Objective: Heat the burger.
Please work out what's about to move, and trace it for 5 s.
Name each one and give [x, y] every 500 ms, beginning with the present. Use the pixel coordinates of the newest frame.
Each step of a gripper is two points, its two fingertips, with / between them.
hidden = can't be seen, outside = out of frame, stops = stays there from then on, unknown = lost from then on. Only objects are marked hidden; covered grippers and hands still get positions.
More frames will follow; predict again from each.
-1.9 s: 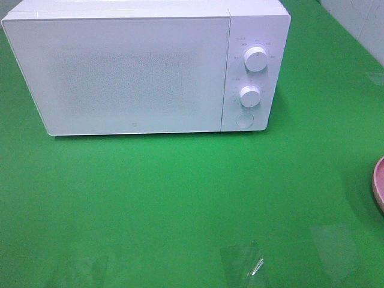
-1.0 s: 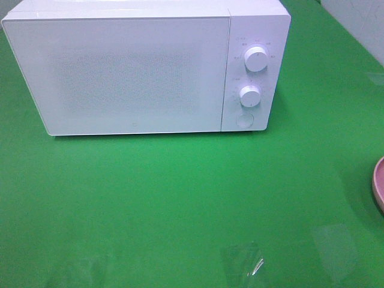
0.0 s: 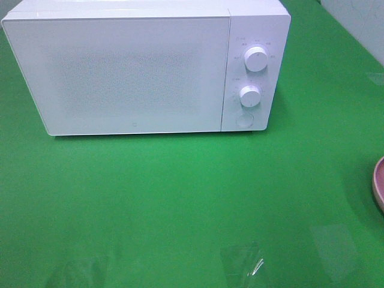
black robot gripper: outside outside [352, 73]/[358, 70] [316, 88]/[322, 86] [280, 103]/[286, 102] [255, 108]/[261, 108] [248, 99]/[254, 99] [250, 95]/[255, 96] [264, 104]/[266, 108] [262, 120]/[262, 125] [269, 126]/[269, 131]

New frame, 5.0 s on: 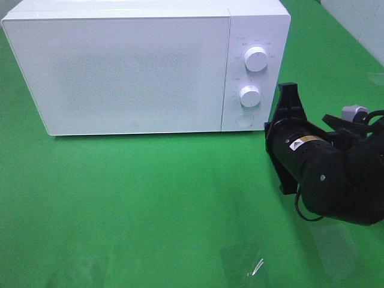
white microwave door: [125, 76] [125, 76] [125, 76] [125, 76] [125, 76] [125, 76] [114, 94] [95, 120] [73, 137] [65, 144] [65, 144]
black robot gripper: [269, 126]/[269, 131] [253, 127]/[253, 132] [248, 123]/[249, 127] [245, 120]/[245, 124] [244, 119]/[245, 123] [243, 118]/[244, 122] [242, 118]/[243, 122] [242, 117]/[243, 122] [243, 117]/[243, 121] [240, 126]/[242, 131] [241, 143]/[243, 146]

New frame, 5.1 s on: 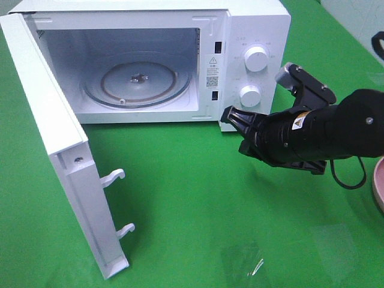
black robot gripper: [241, 146]/[244, 149] [263, 187]/[267, 189] [330, 204]/[335, 205] [367, 203]/[372, 202] [380, 206]/[383, 201] outside [374, 233]/[383, 207] [368, 230]/[383, 206] [376, 229]/[383, 204] [382, 213]/[383, 195] [380, 214]/[383, 196]

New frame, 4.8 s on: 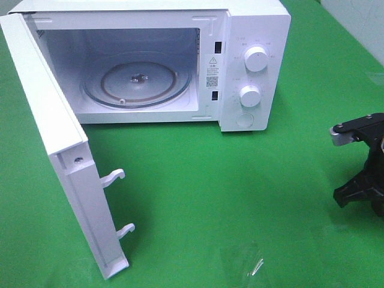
pink plate: hidden hidden hidden hidden [367, 174] [340, 165] [310, 154] [278, 154] [261, 152] [258, 137] [246, 119]
burger with lettuce: hidden hidden hidden hidden [372, 141] [331, 140] [289, 132] [251, 137] [231, 138] [231, 122] [223, 103]
black robot gripper: [380, 211]/[383, 193] [380, 219]/[383, 201] [377, 203]/[383, 189] [371, 208]/[379, 187] [364, 211]/[372, 184] [352, 198]/[356, 172] [336, 185]/[337, 162] [311, 183]/[310, 160] [302, 175]/[299, 153] [309, 149]/[304, 129] [302, 126]/[294, 106]

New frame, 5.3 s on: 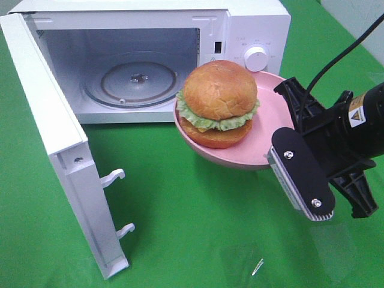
pink plate: [240, 120] [212, 124] [179, 113] [159, 103] [146, 98] [138, 98] [133, 89] [140, 82] [146, 78] stops
burger with lettuce: [218, 104] [189, 113] [154, 104] [133, 93] [121, 89] [115, 89] [112, 77] [117, 70] [124, 65] stops
black robot gripper: [296, 126]/[288, 106] [265, 131]/[258, 111] [227, 119]/[219, 99] [201, 107]/[194, 89] [182, 101]/[175, 84] [169, 101]/[162, 84] [159, 92]/[153, 77] [158, 90]/[154, 77] [163, 89]/[160, 77] [162, 87]/[160, 75] [158, 97]/[157, 76]

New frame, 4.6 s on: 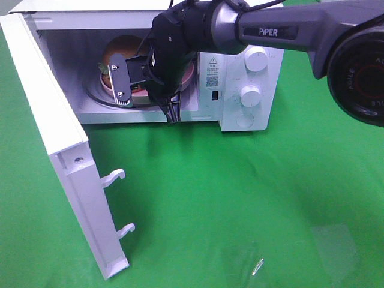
black robot gripper: [162, 87]/[160, 75] [158, 99]/[157, 76] [167, 111]/[166, 81] [187, 122]/[186, 88] [209, 132]/[210, 94] [259, 138]/[265, 100] [331, 144]/[340, 109] outside outside outside outside

